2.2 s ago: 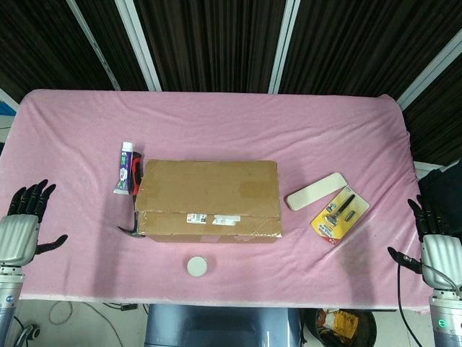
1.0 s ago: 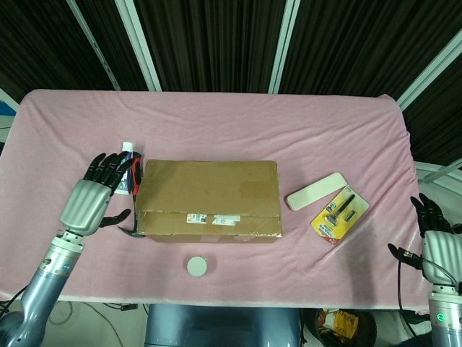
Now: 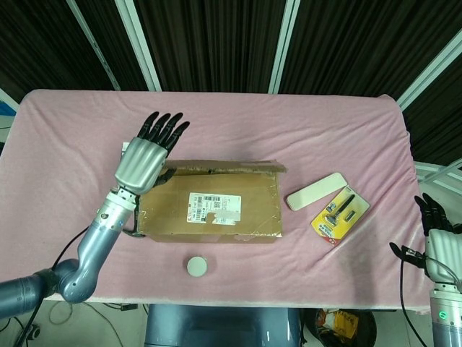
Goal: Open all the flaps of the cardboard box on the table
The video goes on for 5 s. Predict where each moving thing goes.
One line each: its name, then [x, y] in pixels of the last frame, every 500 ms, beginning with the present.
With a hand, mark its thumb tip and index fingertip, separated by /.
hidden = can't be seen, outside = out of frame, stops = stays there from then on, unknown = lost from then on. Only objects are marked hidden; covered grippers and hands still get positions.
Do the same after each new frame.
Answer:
left robot hand: [175, 168]/[189, 123] [166, 137]/[175, 89] [143, 133]/[143, 82] [79, 188]/[65, 137] [56, 214]/[37, 168] [56, 212]/[37, 165] [54, 210]/[33, 163] [55, 210]/[33, 163] [56, 210]/[34, 163] [59, 210]/[39, 163] [60, 210]/[40, 164]
right robot hand: [391, 243]/[415, 197] [392, 242]/[417, 196] [391, 239]/[416, 193] [373, 214]/[388, 170] [309, 160]/[296, 132] [251, 158]/[237, 145] [234, 164]/[223, 160] [229, 169]/[220, 166] [223, 174]/[216, 166] [225, 185]/[215, 176] [225, 200]/[213, 190]

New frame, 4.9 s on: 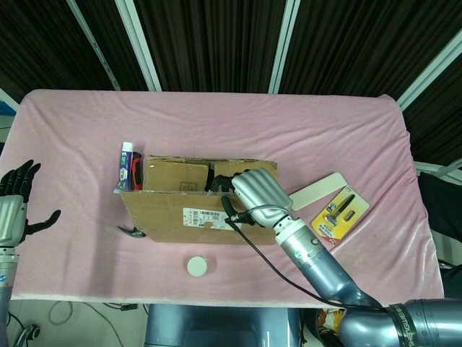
brown cardboard box: [208, 202] [208, 208] [209, 211] [209, 212] [209, 212] [208, 221] [208, 228] [208, 230] [207, 239] [209, 226] [209, 226]
left robot hand: [60, 210]/[40, 164] [60, 211]/[40, 165] [59, 211]/[40, 165] [59, 211]/[40, 165] [60, 211]/[40, 165] [60, 211]/[41, 165] [62, 213]/[43, 166] [62, 213]/[45, 166] [63, 213]/[45, 166] [67, 210]/[55, 163] [103, 204]/[107, 167]
right robot hand: [224, 197]/[213, 189] [229, 208]/[214, 194] [230, 224]/[213, 197] [227, 240]/[206, 208] [235, 256]/[212, 223] [241, 279]/[216, 240] [251, 297]/[227, 257] [268, 293]/[248, 249] [275, 308]/[256, 262] [292, 282]/[277, 235] [320, 249]/[317, 200]

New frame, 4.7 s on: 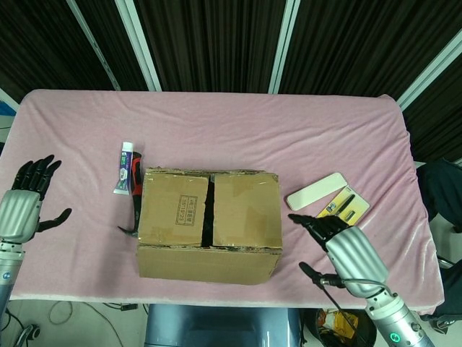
brown cardboard box: [209, 226] [209, 226] [209, 226] [209, 226] [209, 225] [208, 224] [206, 225] [199, 224] [202, 224] stops
left robot hand: [70, 209]/[61, 161] [125, 200]/[137, 170] [179, 197]/[206, 184] [216, 212]/[235, 208] [208, 208]/[229, 200] [195, 203]/[219, 191] [155, 204]/[178, 188] [92, 217]/[114, 200] [65, 213]/[68, 178] [48, 214]/[35, 172] [42, 215]/[24, 175]
right robot hand: [300, 264]/[289, 215] [333, 239]/[336, 189] [360, 218]/[376, 167] [363, 213]/[382, 162] [362, 212]/[382, 160] [362, 210]/[382, 159] [359, 210]/[378, 160] [355, 212]/[373, 163] [337, 213]/[335, 172] [289, 221]/[266, 190] [229, 236]/[205, 211]

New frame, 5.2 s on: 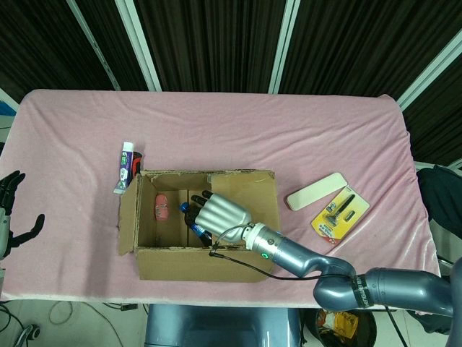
brown cardboard box: [204, 225] [204, 225] [204, 225] [206, 225] [211, 224] [213, 221] [215, 217] [217, 212] [215, 207] [220, 215] [224, 214]
right robot hand: [206, 242]/[186, 218] [204, 242]/[183, 228] [204, 242]/[187, 220] [206, 244]/[188, 220] [216, 241]/[203, 215] [232, 234]/[221, 199] [252, 222]/[233, 187] [264, 216]/[241, 176] [271, 213]/[242, 166] [288, 203]/[256, 153] [310, 205]/[283, 151]

